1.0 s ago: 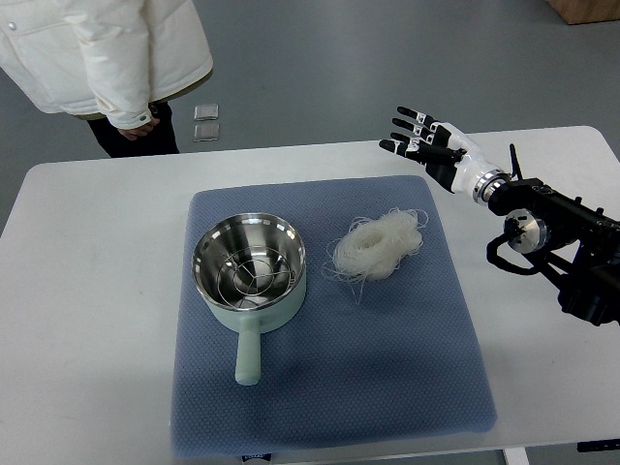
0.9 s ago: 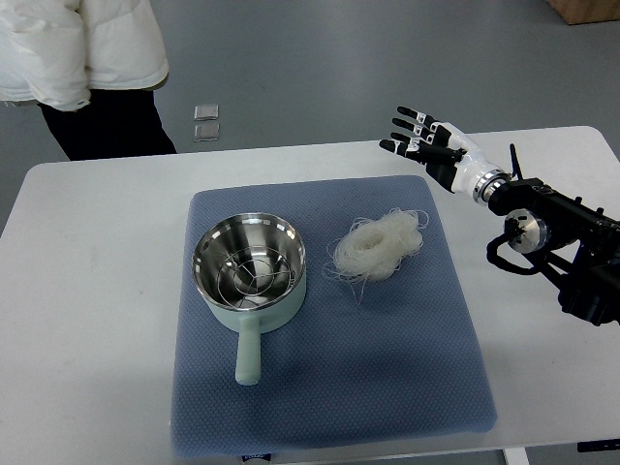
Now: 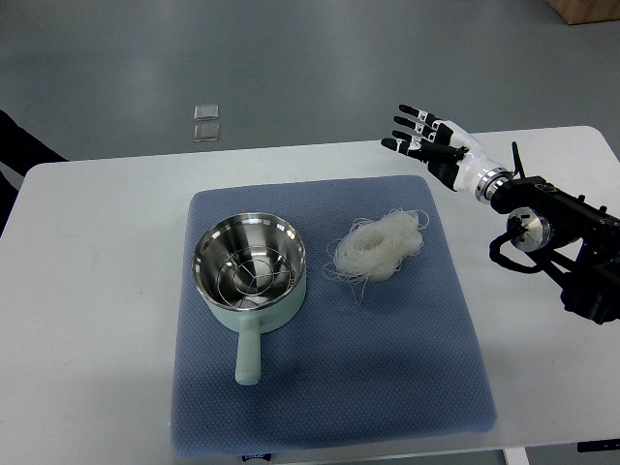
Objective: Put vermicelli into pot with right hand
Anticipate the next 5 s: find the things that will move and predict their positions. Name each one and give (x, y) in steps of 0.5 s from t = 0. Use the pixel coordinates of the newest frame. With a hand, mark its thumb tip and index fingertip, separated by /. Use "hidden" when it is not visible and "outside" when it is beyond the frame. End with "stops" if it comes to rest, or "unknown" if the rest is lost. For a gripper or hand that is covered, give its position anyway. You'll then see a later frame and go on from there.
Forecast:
white vermicelli bundle: (376, 248) (376, 248) (376, 248) (375, 248) (374, 251) (373, 252) (345, 233) (299, 201) (242, 192) (239, 255) (236, 261)
five-fingered robot hand: (409, 147)/(382, 142) (394, 182)/(363, 157) (379, 217)/(344, 172) (377, 255)/(333, 202) (388, 276)/(339, 227) (392, 272)/(351, 233) (366, 248)/(330, 213) (323, 216)/(288, 175) (271, 207)/(235, 160) (267, 267)/(226, 223) (278, 261)/(225, 212)

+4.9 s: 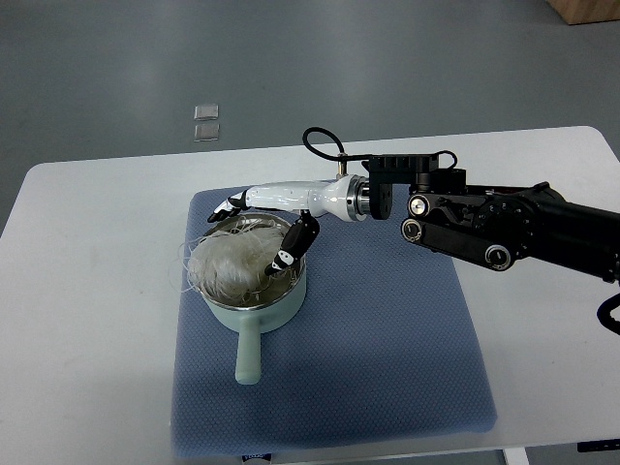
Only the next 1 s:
five-fingered robot hand: (267, 272)/(211, 219) (322, 217)/(278, 183) (377, 161)/(344, 147)

